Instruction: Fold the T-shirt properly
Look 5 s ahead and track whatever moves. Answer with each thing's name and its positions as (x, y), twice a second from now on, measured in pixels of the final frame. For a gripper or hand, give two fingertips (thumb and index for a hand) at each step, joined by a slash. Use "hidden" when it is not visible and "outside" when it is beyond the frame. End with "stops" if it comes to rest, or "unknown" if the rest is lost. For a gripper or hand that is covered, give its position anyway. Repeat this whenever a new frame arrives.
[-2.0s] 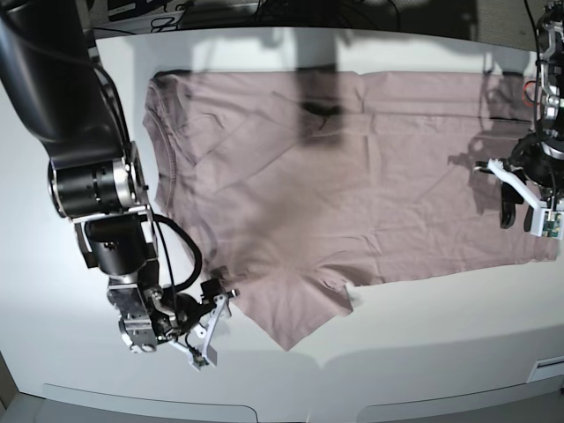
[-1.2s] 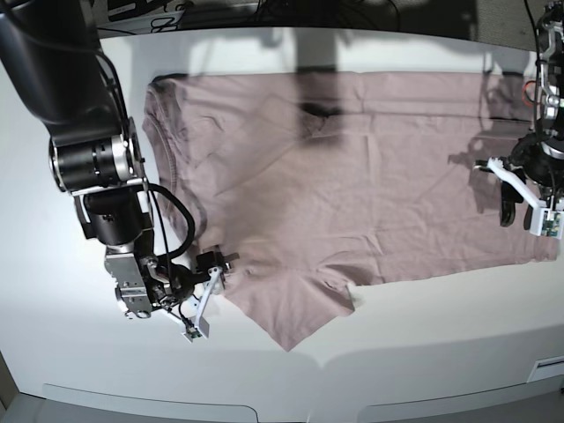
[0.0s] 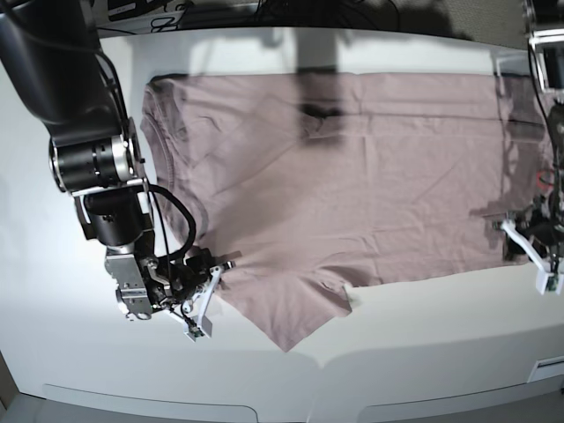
human hand: outside (8, 286)/(0, 256) (31, 260)/(4, 217) (41, 241)/(7, 192) (44, 227)/(10, 178) (46, 212)/(12, 163) (36, 229)/(7, 179) (43, 243)/(13, 189) (30, 219)/(4, 172) (12, 214)/(3, 170) outside
robot's left gripper: (521, 257)/(499, 252) (546, 292)/(529, 296) (543, 266)/(525, 270) outside/(555, 262) (542, 237)/(524, 240) (551, 238)/(533, 242) (541, 238)/(532, 239) (548, 257)/(539, 259) (522, 241)/(512, 243) (518, 240)/(517, 241) (522, 261)/(521, 261)
robot's right gripper: (209, 277)/(208, 278) (208, 275)/(207, 275) (208, 271)/(207, 271) (205, 269)/(203, 270) (206, 268)/(205, 269) (201, 268)/(200, 268) (201, 268)/(200, 268) (202, 268)/(201, 268) (202, 266)/(201, 266) (204, 267)/(203, 267) (199, 281)/(198, 282)

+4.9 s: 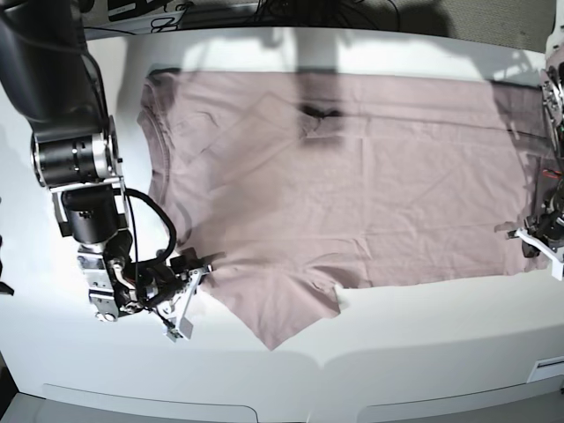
dusty pink T-shirt: (336, 183) (345, 196) (345, 196) (346, 196) (348, 196) (348, 196) (349, 196) (352, 190) (353, 180) (355, 165) (354, 157)
human hand: outside (7, 233)/(9, 193) (12, 255)/(0, 204) (16, 269)/(0, 220) outside outside outside outside outside outside outside
robot's left gripper: (520, 254)/(519, 254) (559, 261)/(559, 261) (554, 265)/(554, 265) (560, 264)/(547, 266) outside/(554, 254) (529, 167)/(514, 164) (524, 144)/(510, 143) (524, 122)/(509, 121) (522, 102)/(507, 101) (517, 76)/(502, 74) (518, 73)/(503, 71)
robot's right gripper: (199, 278)/(198, 278) (204, 296)/(203, 296) (220, 281)/(219, 282) (220, 299)/(199, 312) (210, 347)/(185, 357) (228, 207)/(201, 222) (231, 150)/(206, 163) (233, 128)/(209, 140) (235, 100)/(211, 113) (235, 88)/(211, 102) (235, 71)/(211, 85)

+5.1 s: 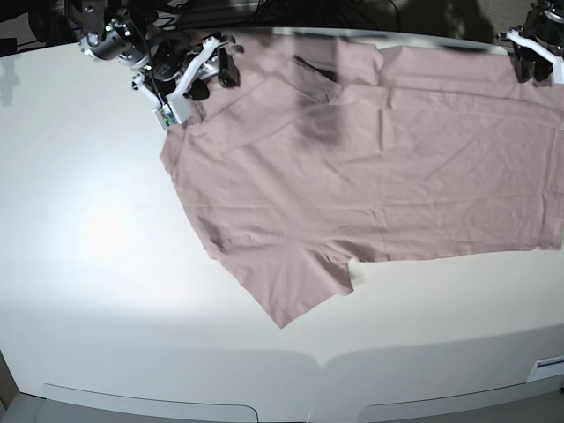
human hand: outside outside outside outside outside outside outside outside outside (55, 253)/(17, 191) (63, 240)/(28, 178)
robot's left gripper: (518, 73)/(503, 72) (519, 85)/(504, 83) (532, 85)/(516, 82) (536, 87)/(520, 84) (543, 146)/(526, 144) (547, 183)/(530, 182) (548, 186)/(531, 185) (548, 186)/(531, 186) (555, 220)/(539, 220) (550, 249)/(534, 249) (562, 241)/(547, 239)
robot's right gripper: (235, 70)/(210, 85) (233, 89)/(208, 104) (206, 96)/(180, 108) (200, 114)/(174, 127) (196, 203)/(168, 217) (235, 277)/(212, 285) (225, 248)/(203, 255) (219, 244)/(216, 245) (220, 244)/(218, 244) stops

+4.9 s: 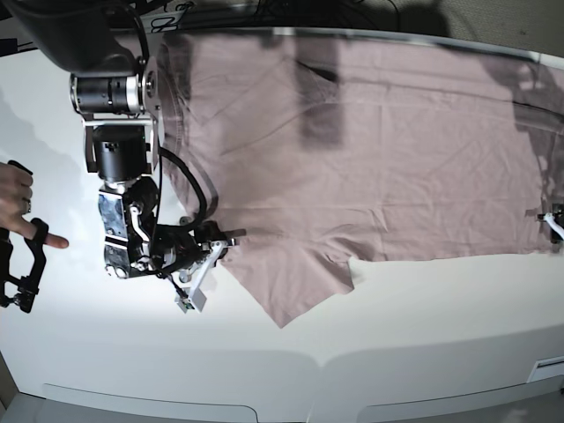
human hand: (68, 244)/(31, 180) (43, 222)/(18, 169) (36, 211)/(14, 163) (54, 220)/(24, 164) (64, 222)/(29, 163) (62, 216)/(27, 159) (60, 210)/(26, 154) (53, 228)/(17, 171) (43, 238)/(8, 183) (37, 239)/(4, 186) (39, 237)/(7, 182)
robot's left gripper: (562, 243)/(547, 241) (528, 237)/(513, 236) (536, 232)/(536, 232) (551, 246)/(551, 246) outside/(559, 224) (549, 221)/(540, 222) outside/(556, 229) outside/(556, 266) (555, 251)/(546, 252) (548, 251)/(532, 254) (537, 240)/(520, 239)
robot's right gripper: (221, 242)/(219, 243) (225, 241)/(223, 241) (222, 240)/(220, 240) (227, 243)/(225, 243) (232, 236)/(227, 237) (236, 236)/(231, 237) stops

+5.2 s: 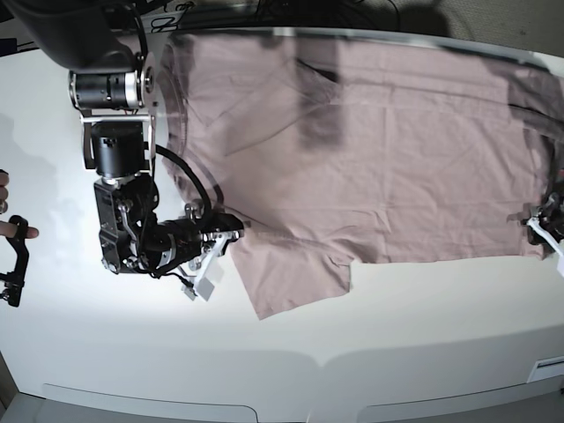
dusty pink T-shirt: (352, 154) (352, 154) (352, 154) (351, 157) (355, 164) (359, 172) (365, 178) (371, 174) (370, 164) (368, 153) (365, 143)
human hand: (38, 233)/(7, 178) (19, 230)/(6, 184) (12, 225)/(2, 184) (4, 242)/(0, 203) outside outside outside outside outside outside outside
robot's left gripper: (544, 240)/(526, 239) (537, 241)/(536, 241) (533, 241)/(533, 241) (532, 256)/(531, 256) (540, 252)/(539, 252) (554, 273)/(554, 273) (562, 274)/(561, 274) outside outside outside outside
robot's right gripper: (238, 237)/(233, 238) (238, 236)/(233, 238) (236, 237)/(235, 237) (237, 239)/(235, 239) (233, 265)/(232, 265) (223, 287)/(221, 287) (225, 308)/(223, 309) (227, 272)/(225, 274) (227, 248)/(225, 249) (234, 204)/(232, 206) (201, 169)/(199, 170)

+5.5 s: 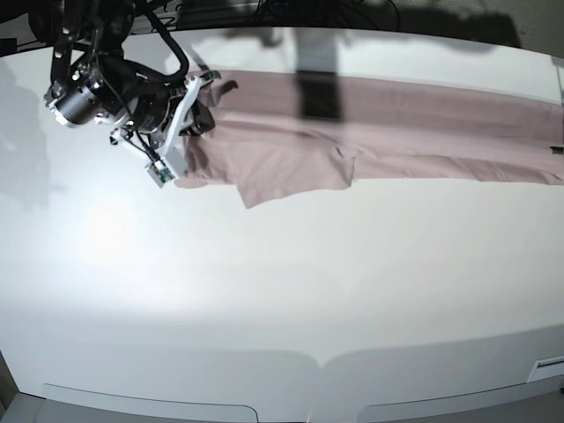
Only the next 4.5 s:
dusty pink T-shirt: (363, 132) (363, 130) (362, 128) (360, 126) (360, 125) (360, 125) (360, 130) (365, 153) (360, 161) (356, 162)
robot's left gripper: outside outside outside outside outside outside/(556, 162) (546, 139)/(529, 138) (533, 148)/(518, 149) (524, 153)/(508, 155) (528, 162)/(511, 162)
robot's right gripper: (204, 136)/(202, 137) (210, 122)/(208, 123) (212, 108)/(210, 110) (213, 103)/(211, 104) (220, 101)/(205, 113) (240, 131)/(224, 143) (261, 123)/(247, 132) (217, 160)/(202, 166) (181, 190)/(165, 196) (197, 234)/(181, 239)

